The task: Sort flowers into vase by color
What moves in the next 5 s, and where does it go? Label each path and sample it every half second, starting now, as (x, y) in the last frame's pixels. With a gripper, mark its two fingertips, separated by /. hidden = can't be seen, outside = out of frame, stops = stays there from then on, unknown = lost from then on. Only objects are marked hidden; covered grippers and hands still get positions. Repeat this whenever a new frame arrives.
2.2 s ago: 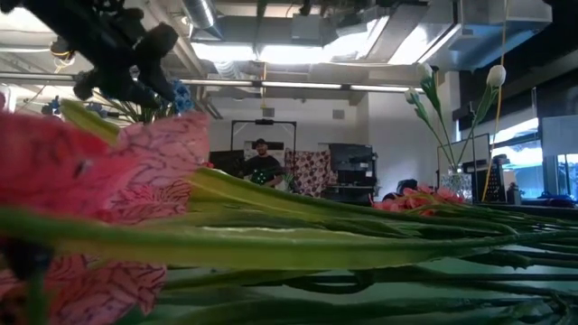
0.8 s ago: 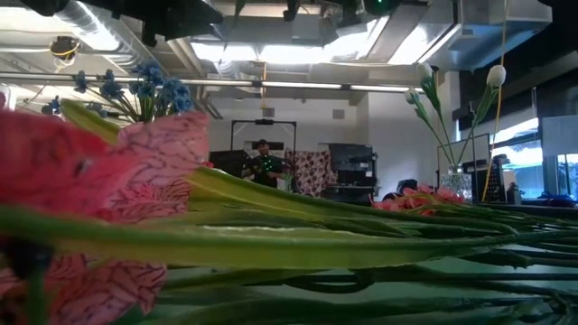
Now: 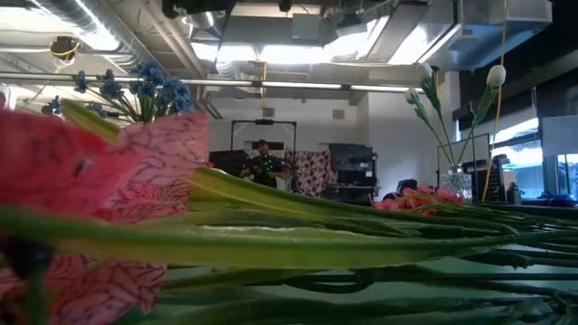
blue flower stem: (227, 5) (230, 14) (224, 29) (218, 44) (211, 56) (203, 68) (195, 72) (188, 74) (182, 75) (176, 80) (172, 84)
robot's left gripper: (230, 3)/outside outside outside (238, 17)/(239, 17) (218, 69)/(219, 69) (216, 74)/(217, 74) (198, 66)/(199, 66) (191, 70)/(191, 70) (185, 74)/(185, 74) (176, 79)/(177, 80) (176, 87)/(177, 87)
robot's right gripper: outside outside outside outside outside outside outside (316, 58)/(318, 67) (319, 64)/(321, 73) stops

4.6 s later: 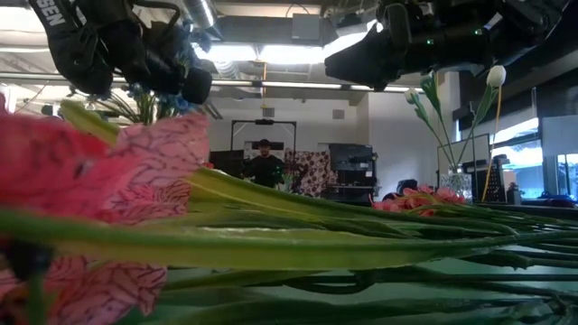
blue flower stem: (175, 81) (172, 85) (168, 88) (164, 92) (164, 94) (163, 97) (163, 98) (163, 101) (162, 105) (158, 104) (153, 99)
robot's left gripper: (176, 81)/(177, 81) (177, 86)/(178, 87) (164, 89)/(171, 91) (158, 91)/(167, 94) (157, 91)/(168, 95) (155, 91)/(169, 95) (154, 93)/(168, 99) (156, 95)/(170, 101) (161, 106)/(174, 111) (148, 105)/(162, 111) (139, 91)/(154, 95)
robot's right gripper: (319, 64)/(321, 73) (320, 67)/(321, 76) (320, 69)/(321, 78) (321, 72)/(322, 81) (321, 73)/(322, 82) (322, 75)/(322, 84) (322, 76)/(323, 85) (323, 79)/(323, 88) stops

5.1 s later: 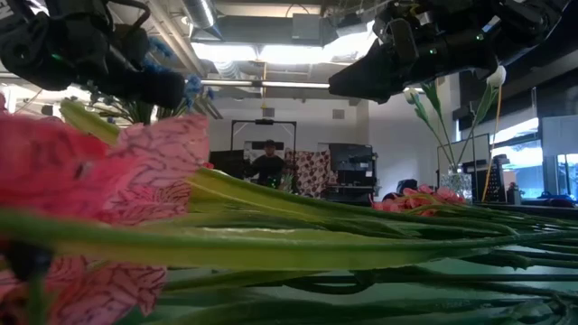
robot's left gripper: (140, 91)/(155, 95) (143, 94)/(158, 96) (141, 100)/(155, 104) (137, 108)/(152, 112) (136, 107)/(151, 111) (133, 94)/(147, 98) (134, 95)/(148, 100) (133, 94)/(146, 100) (130, 104)/(143, 109) (136, 102)/(148, 104) (146, 92)/(150, 82)
robot's right gripper: (323, 83)/(325, 92) (324, 86)/(325, 94) (325, 89)/(326, 97) (326, 93)/(327, 101) (330, 103)/(331, 110) (333, 109)/(333, 116) (335, 113)/(335, 120) (338, 119)/(338, 125) (339, 121)/(339, 128) (335, 118)/(338, 124) (334, 118)/(340, 126)

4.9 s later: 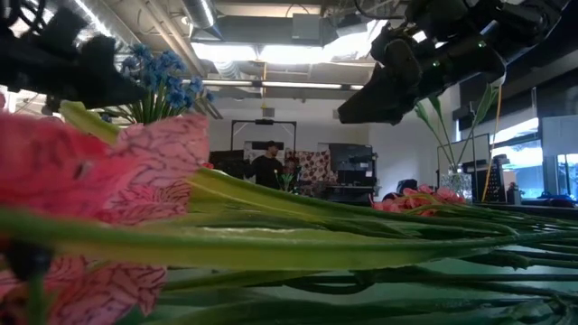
robot's left gripper: (138, 98)/(147, 94) (144, 83)/(139, 58) (142, 102)/(141, 77) (132, 143)/(136, 119) (133, 143)/(137, 119) (132, 143)/(136, 120) (142, 56)/(134, 27) outside outside outside outside
robot's right gripper: (333, 113)/(336, 120) (385, 144)/(398, 153) (478, 178)/(501, 185) (483, 243)/(517, 238) (491, 237)/(497, 235) (392, 141)/(392, 142) outside outside outside outside outside

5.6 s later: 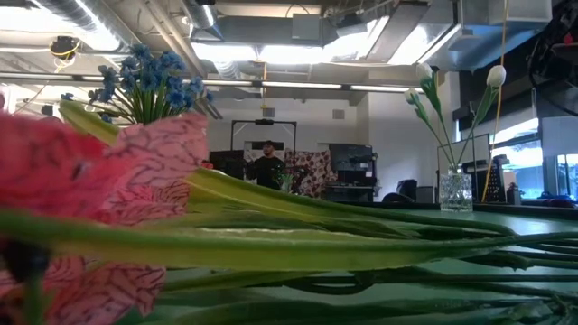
robot's left gripper: outside outside outside outside outside outside (310, 94)/(319, 79) (323, 121)/(337, 110) (315, 124)/(327, 123) (284, 151)/(292, 156) (248, 181)/(253, 191)

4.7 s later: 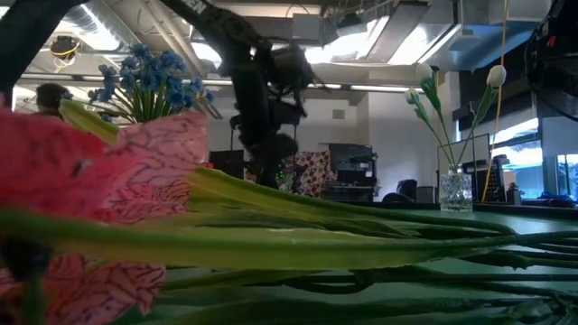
pink flower stem: hidden hidden hidden (303, 187) (316, 189) (334, 192) (348, 194) (348, 194) (348, 195) (348, 194) (345, 133)
robot's left gripper: (266, 164)/(274, 170) (246, 185)/(250, 197) (243, 197)/(244, 199) (275, 188)/(275, 188) (349, 174)/(352, 175) (365, 127)/(384, 124) (388, 66)/(411, 48) (409, 37)/(438, 2) (306, 16)/outside (268, 26)/(286, 5) (263, 28)/(280, 8)
robot's right gripper: outside outside outside outside outside outside/(521, 11) (529, 22)/(515, 41) (444, 107)/(438, 116) (370, 177)/(368, 179) (375, 223)/(373, 219) (363, 182)/(363, 182)

